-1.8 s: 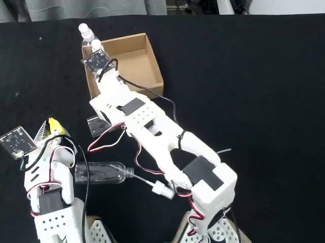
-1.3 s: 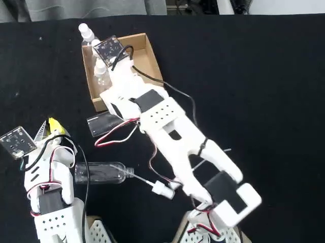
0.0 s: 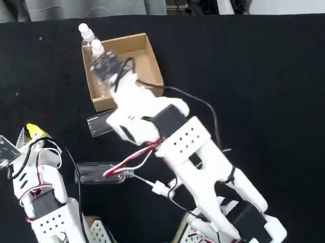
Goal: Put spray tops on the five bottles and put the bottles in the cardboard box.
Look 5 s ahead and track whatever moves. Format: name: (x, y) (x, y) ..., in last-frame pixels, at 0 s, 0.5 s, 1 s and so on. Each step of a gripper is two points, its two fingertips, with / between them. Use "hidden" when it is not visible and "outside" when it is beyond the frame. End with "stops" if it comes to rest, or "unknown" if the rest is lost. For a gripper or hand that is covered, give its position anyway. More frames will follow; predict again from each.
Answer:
clear plastic bottle: (115, 120) (115, 120) (115, 120) (115, 120) (115, 120) (116, 121) (118, 124) (123, 132) (126, 137) (130, 139) (140, 141)
right gripper: (109, 103)/(125, 91) (108, 113)/(117, 98) (106, 122)/(110, 105) (105, 131)/(103, 111) (104, 134)/(101, 113) (104, 134)/(101, 114) (107, 137)/(103, 118) (112, 144)/(108, 125) (114, 149)/(111, 129) (117, 150)/(117, 130) (126, 150)/(128, 130)

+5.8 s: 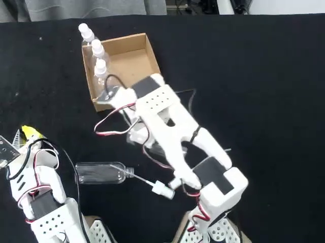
clear plastic bottle: (155, 144) (166, 137) (177, 129) (186, 123) (187, 121) (189, 119) (189, 122) (188, 126) (189, 129) (190, 131) (190, 133)
right gripper: (140, 151)/(145, 131) (153, 136)/(163, 124) (166, 122)/(182, 116) (178, 109)/(197, 112) (187, 105)/(203, 117) (194, 103)/(206, 119) (195, 107)/(205, 124) (196, 111)/(204, 130) (197, 114)/(205, 134) (197, 115)/(206, 137) (197, 113)/(206, 137)

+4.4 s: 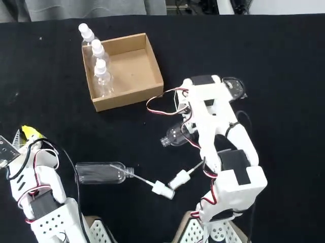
right gripper: (197, 115)/(206, 137) (197, 114)/(206, 138) (197, 110)/(207, 133) (198, 96)/(210, 119) (196, 95)/(213, 114) (195, 90)/(217, 102) (198, 82)/(223, 88) (198, 87)/(223, 83) (193, 102)/(214, 88) (192, 111)/(211, 93) (188, 122)/(203, 101)

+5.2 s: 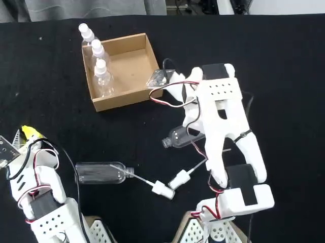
right gripper: (186, 127)/(198, 105) (184, 136)/(192, 113) (184, 142)/(188, 120) (184, 145)/(187, 124) (183, 143)/(188, 123) (181, 142)/(188, 123) (181, 141)/(188, 122) (180, 141)/(186, 122) stops

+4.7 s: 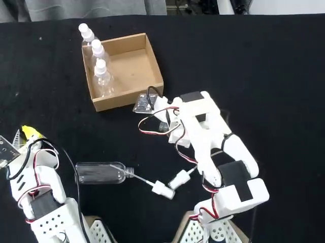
clear plastic bottle: (188, 133) (187, 133) (182, 135) (176, 138) (176, 135) (173, 128) (184, 121) (197, 113) (210, 105) (216, 102) (226, 103)
left gripper: (18, 130)/(23, 126) (18, 130)/(23, 126) (18, 130)/(23, 126) (18, 130)/(23, 126) (18, 130)/(23, 126) (18, 130)/(23, 126) (18, 130)/(23, 126) (18, 130)/(23, 126) (24, 130)/(29, 127) (40, 124)/(49, 121) (65, 123)/(79, 122)
right gripper: (180, 141)/(184, 122) (178, 141)/(184, 122) (172, 142)/(180, 124) (166, 144)/(176, 127) (165, 139)/(179, 123) (162, 131)/(178, 117) (172, 122)/(191, 112) (186, 113)/(206, 107) (199, 104)/(221, 103) (205, 100)/(226, 101) (215, 100)/(236, 102)

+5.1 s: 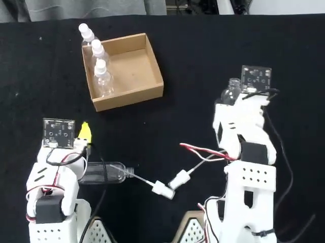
clear plastic bottle: (228, 103) (244, 100) (244, 100) (244, 100) (251, 101) (258, 102) stops
clear plastic bottle: (103, 173) (103, 173) (103, 173) (103, 173) (103, 173) (103, 172) (103, 172) (103, 173) (102, 176) (98, 176) (94, 173)
white spray top with tube: (150, 184) (150, 184) (150, 184) (150, 184) (150, 184) (151, 183) (151, 182) hidden hidden hidden (135, 163)
white spray top with tube: (192, 170) (192, 170) (192, 170) (192, 170) (192, 170) (192, 169) (192, 168) (192, 169) hidden (199, 157) (198, 158)
left gripper: (70, 123)/(85, 122) (94, 130)/(109, 133) (116, 148)/(127, 156) (137, 167)/(145, 178) (151, 178)/(158, 192) (157, 181)/(163, 195) (162, 182)/(167, 196) (165, 187)/(168, 198) (165, 188)/(168, 196) (159, 177)/(163, 185) (150, 157)/(155, 164)
right gripper: (217, 100)/(239, 103) (233, 97)/(254, 102) (233, 96)/(254, 102) (233, 96)/(254, 101) (240, 97)/(261, 103) (247, 98)/(268, 105) stops

